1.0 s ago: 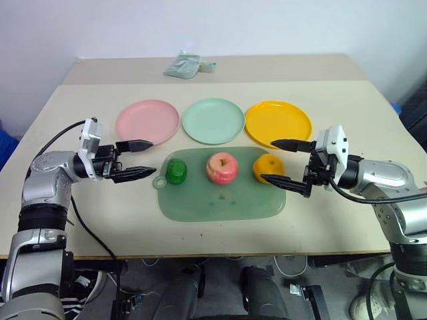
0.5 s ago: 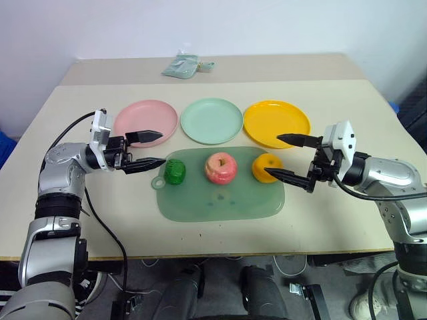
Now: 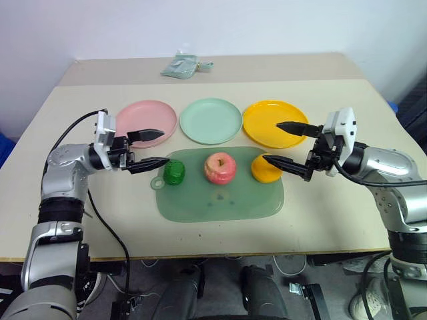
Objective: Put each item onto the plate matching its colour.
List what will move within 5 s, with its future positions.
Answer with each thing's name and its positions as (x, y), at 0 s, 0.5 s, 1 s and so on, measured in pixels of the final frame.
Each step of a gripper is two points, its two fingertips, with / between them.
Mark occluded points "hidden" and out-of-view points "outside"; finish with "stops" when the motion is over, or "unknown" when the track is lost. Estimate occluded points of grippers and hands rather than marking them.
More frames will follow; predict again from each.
green lime: (175, 171) (175, 171) (178, 169) (204, 123) (201, 107) (211, 104) (209, 105) stops
pink-red apple: (221, 168) (221, 168) (221, 168) (221, 168) (221, 168) (221, 168) (221, 168) (206, 157) (181, 139) (156, 122) (153, 120)
left gripper: (165, 133)/(170, 159) (171, 145)/(177, 169) (177, 154)/(183, 174) (200, 113)/(213, 129) (201, 99)/(222, 113) (214, 118)/(221, 139) (223, 142)/(223, 170) (208, 142)/(211, 167) (178, 128)/(189, 145) (147, 114)/(167, 122) (154, 90)/(177, 107)
right gripper: (276, 125)/(262, 155) (265, 142)/(256, 173) (267, 135)/(256, 167) (268, 121)/(254, 152) (271, 119)/(255, 149) (273, 119)/(256, 149) (272, 129)/(258, 160) (272, 127)/(257, 157) (272, 118)/(255, 147) (272, 108)/(253, 137) (272, 121)/(255, 150)

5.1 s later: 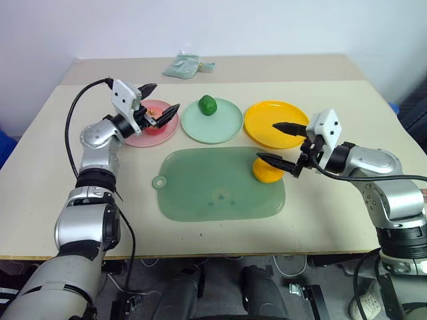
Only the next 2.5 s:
orange fruit: (268, 168) (265, 167) (263, 151) (265, 130) (263, 129) (262, 129)
left gripper: (157, 85)/(180, 104) (189, 125)/(190, 155) (192, 129)/(195, 159) (189, 123)/(195, 151) (183, 120)/(190, 148) (180, 119)/(188, 147)
right gripper: (272, 125)/(256, 154) (271, 149)/(256, 171) (271, 139)/(257, 155) (275, 122)/(258, 143) (272, 127)/(256, 154) (269, 140)/(256, 171)

